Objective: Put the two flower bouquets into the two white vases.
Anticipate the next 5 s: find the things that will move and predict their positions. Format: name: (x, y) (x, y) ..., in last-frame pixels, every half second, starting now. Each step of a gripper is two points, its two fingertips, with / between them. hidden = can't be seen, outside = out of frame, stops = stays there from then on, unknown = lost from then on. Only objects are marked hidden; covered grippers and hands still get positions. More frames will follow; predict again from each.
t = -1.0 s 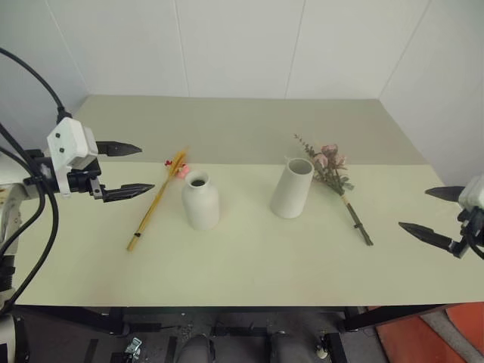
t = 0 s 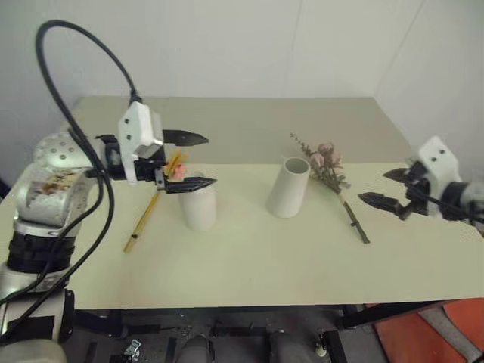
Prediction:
pink rose bouquet: (333, 180) (329, 179) (325, 178) (356, 73) (342, 43) (308, 70) (288, 87) (286, 89) (290, 90) (295, 91) (295, 91)
yellow wheat bouquet: (157, 193) (157, 193) (157, 193) (157, 193) (157, 193) (157, 193) (157, 193) (157, 193) (160, 192) (167, 191) (159, 123)
left gripper: (209, 141)/(217, 180) (222, 150)/(228, 189) (225, 154)/(231, 193) (200, 147)/(209, 186) (184, 146)/(194, 182) (176, 142)/(188, 179) (147, 141)/(166, 174) (151, 183)/(162, 190) (156, 198)/(162, 198) (160, 200)/(162, 203) (157, 128)/(160, 130)
right gripper: (383, 175)/(358, 195) (350, 178)/(338, 195) (330, 179)/(331, 196) (351, 83)/(347, 87) (330, 78)/(324, 78) (311, 110)/(293, 112) (314, 143)/(288, 159) (317, 141)/(292, 173) (312, 146)/(289, 182) (309, 156)/(287, 191) (314, 161)/(292, 195)

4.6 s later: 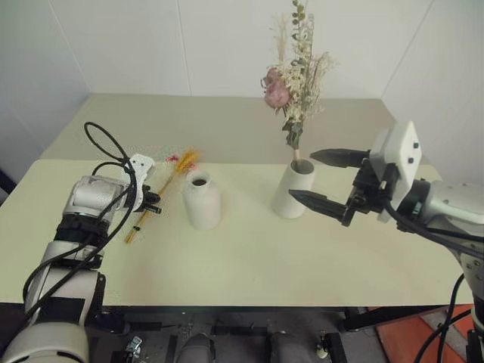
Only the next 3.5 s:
yellow wheat bouquet: (166, 186) (157, 107) (153, 47) (185, 64) (209, 84) (200, 115) stops
left gripper: (158, 196)/(160, 199) (157, 111)/(160, 112) (163, 59)/(166, 59) (187, 96)/(192, 97) (203, 127)/(209, 131) (185, 132)/(193, 149) (147, 142)/(162, 166) (142, 138)/(160, 163)
right gripper: (309, 155)/(288, 191) (316, 163)/(293, 196) (323, 169)/(298, 199) (323, 173)/(299, 202) (324, 175)/(300, 205) (325, 175)/(303, 207) (334, 182)/(315, 216) (364, 185)/(346, 217)

